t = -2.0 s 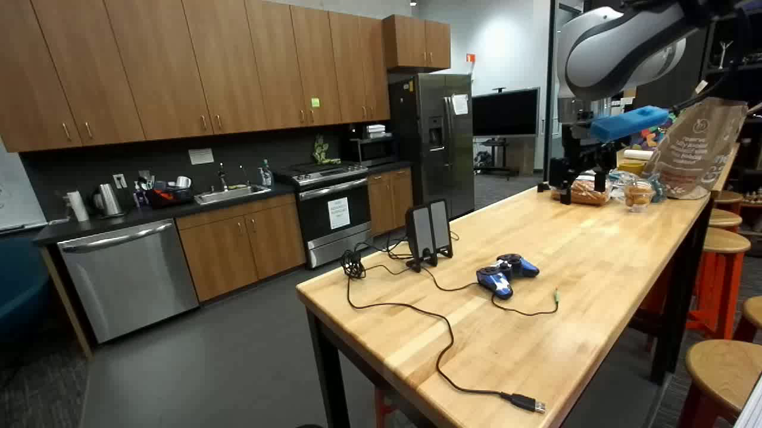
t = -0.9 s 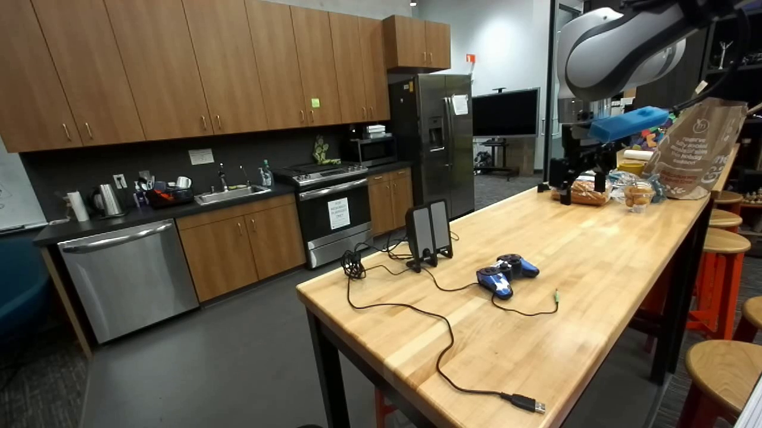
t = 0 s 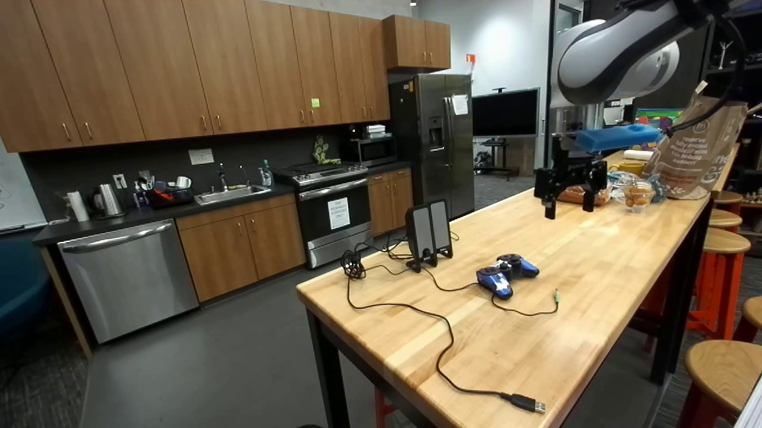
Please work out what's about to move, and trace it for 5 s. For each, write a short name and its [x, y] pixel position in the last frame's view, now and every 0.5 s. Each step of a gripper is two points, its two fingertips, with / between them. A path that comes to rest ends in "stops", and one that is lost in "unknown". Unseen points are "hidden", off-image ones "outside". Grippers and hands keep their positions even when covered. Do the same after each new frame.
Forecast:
gripper: [588, 211]/[553, 218] [554, 241]/[513, 238] [535, 248]/[494, 236] [510, 245]/[471, 228] [503, 266]/[460, 246] [498, 278]/[456, 253] [488, 274]/[447, 248] [489, 271]/[447, 251] [497, 266]/[454, 257] [469, 257]/[428, 259] [405, 243]/[362, 254]

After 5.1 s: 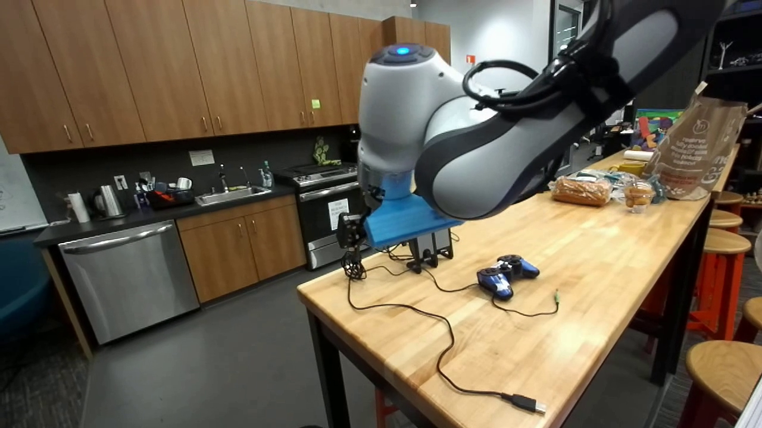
gripper: [401, 241]/[358, 253] [392, 247]/[350, 263] [390, 245]/[348, 261] [392, 245]/[351, 261] [396, 243]/[355, 259] [395, 248]/[355, 267] [423, 205]/[390, 223] [438, 191]/[409, 207] [436, 192]/[407, 209] [440, 199]/[412, 218] [451, 207]/[424, 227]

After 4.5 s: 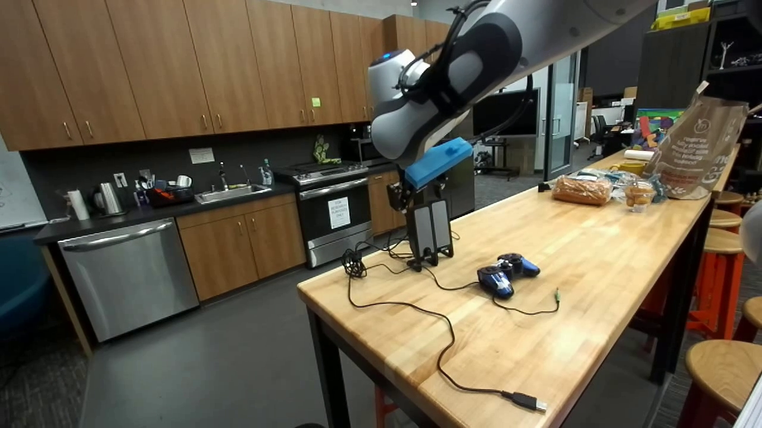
gripper: [439, 198]/[411, 217] [451, 206]/[424, 226] [450, 222]/[424, 242] [449, 232]/[423, 252] [449, 235]/[424, 256] [450, 235]/[426, 256] [450, 236]/[427, 258] [447, 238]/[425, 260] [441, 238]/[419, 258] [442, 239]/[421, 259] [444, 243]/[425, 261]

